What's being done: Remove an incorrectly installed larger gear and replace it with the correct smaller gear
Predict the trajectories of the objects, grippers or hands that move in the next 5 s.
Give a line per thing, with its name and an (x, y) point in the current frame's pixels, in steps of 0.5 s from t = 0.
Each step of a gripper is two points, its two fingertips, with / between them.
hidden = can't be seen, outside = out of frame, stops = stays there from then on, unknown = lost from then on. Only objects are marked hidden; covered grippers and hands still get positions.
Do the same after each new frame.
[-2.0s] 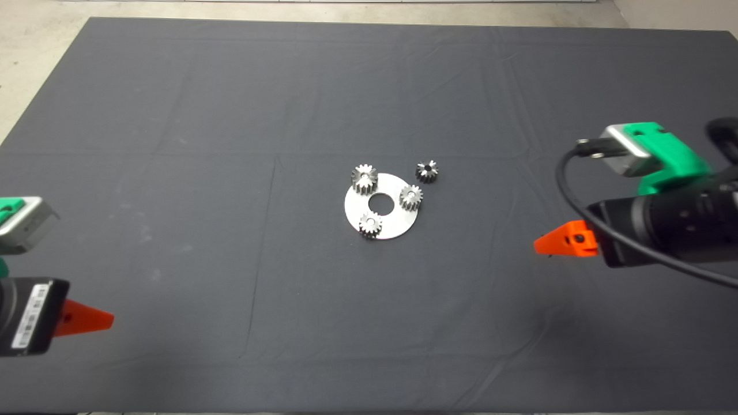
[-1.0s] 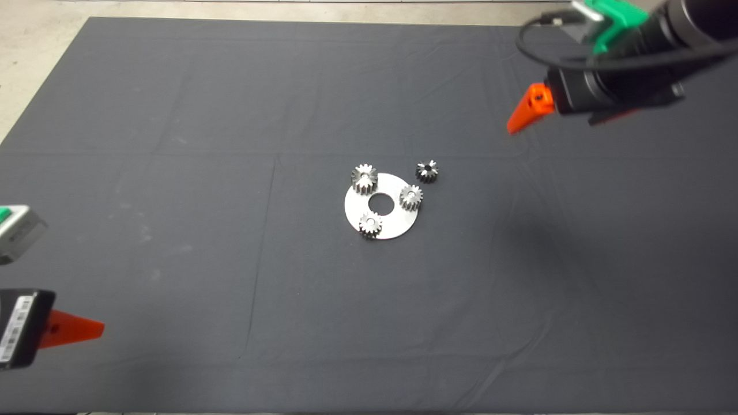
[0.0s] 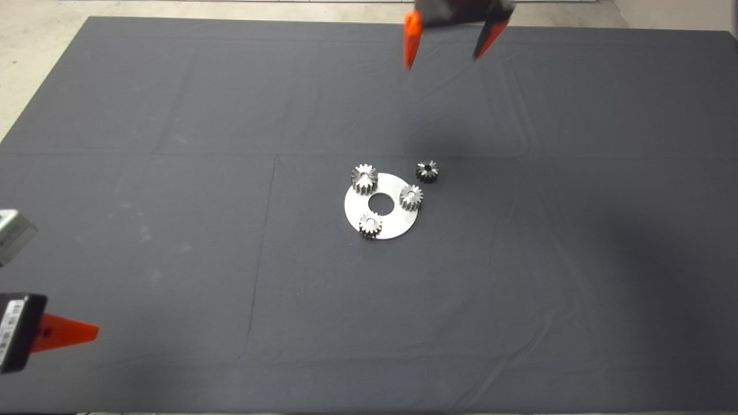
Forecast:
robot's left gripper: (43, 334)/(99, 330) (45, 333)/(100, 330) (57, 327)/(111, 326) (59, 326)/(112, 326) (61, 324)/(115, 325) (61, 323)/(115, 323) (62, 317)/(115, 317) (63, 311)/(116, 311) stops
robot's right gripper: (410, 71)/(469, 64) (377, 156)/(428, 145) (375, 168)/(424, 160) (361, 170)/(409, 162) (348, 179)/(395, 170) (348, 178)/(394, 168) (346, 181)/(392, 171) (347, 184)/(392, 173) (349, 179)/(393, 167) (352, 178)/(392, 167) (353, 184)/(388, 175)

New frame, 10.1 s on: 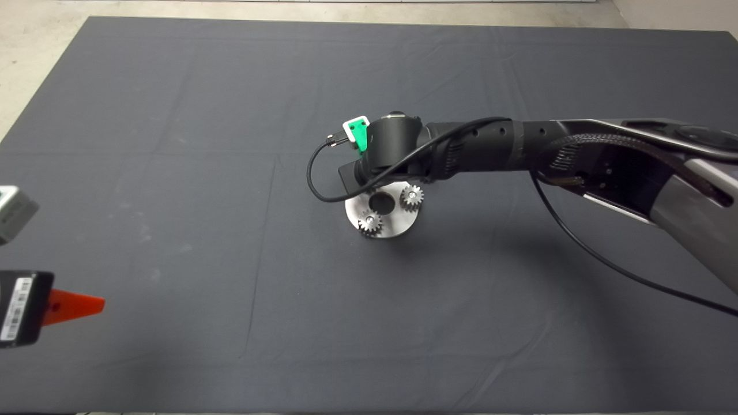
large metal gear: hidden hidden (368, 174) (379, 150) (498, 148) (523, 168) (524, 187) (519, 206) (513, 220) (509, 226) (509, 226)
robot's left gripper: (51, 304)/(105, 302) (51, 304)/(105, 302) (52, 304)/(106, 302) (55, 299)/(108, 298) (64, 298)/(116, 298) (69, 297)/(121, 297) (69, 298)/(121, 297) (71, 305)/(123, 304) stops
robot's right gripper: (360, 181)/(379, 174) (360, 183)/(378, 176) (359, 175)/(377, 168) (365, 150)/(385, 142) (484, 146)/(505, 143) (528, 168)/(551, 166) (522, 175)/(544, 173) (509, 207)/(530, 205) (505, 218)/(528, 215) (497, 224)/(525, 221) (493, 203)/(522, 199)

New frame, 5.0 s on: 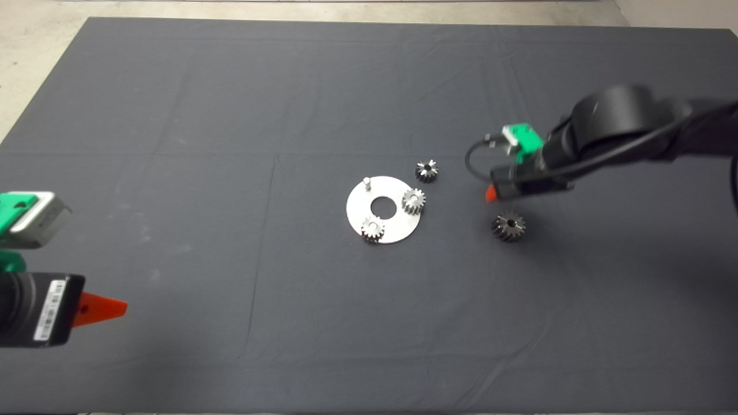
robot's right gripper: (493, 203)/(522, 199) (489, 74)/(535, 67) (450, 146)/(487, 142) (421, 153)/(455, 147) (398, 159)/(433, 152) (402, 168)/(437, 161) (405, 167)/(439, 160) (411, 168)/(446, 161) (413, 168)/(444, 162) stops

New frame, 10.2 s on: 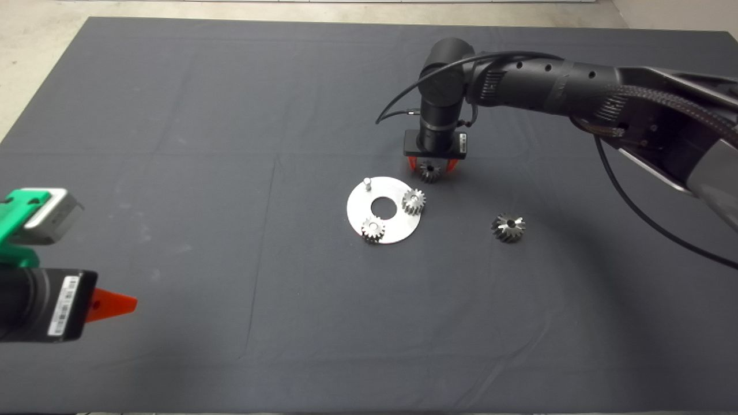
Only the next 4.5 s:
small metal gear: (429, 172) (429, 171) (428, 171) (428, 171) (432, 157) (420, 131) (422, 153) (410, 162) (390, 152) (376, 159)
robot's left gripper: (87, 302)/(138, 303) (87, 302)/(138, 303) (87, 302)/(138, 303) (87, 302)/(138, 303) (87, 303)/(138, 303) (78, 306)/(130, 304) (78, 306)/(129, 304) (79, 309)/(130, 307) (83, 321)/(134, 318) (84, 321)/(135, 318)
robot's right gripper: (417, 168)/(445, 171) (416, 171)/(442, 172) (418, 171)/(439, 172) (420, 170)/(439, 172) (424, 156)/(441, 157) (412, 124)/(430, 125) (415, 156)/(432, 157) (401, 162)/(418, 164) (380, 144)/(397, 146) (366, 160)/(382, 163)

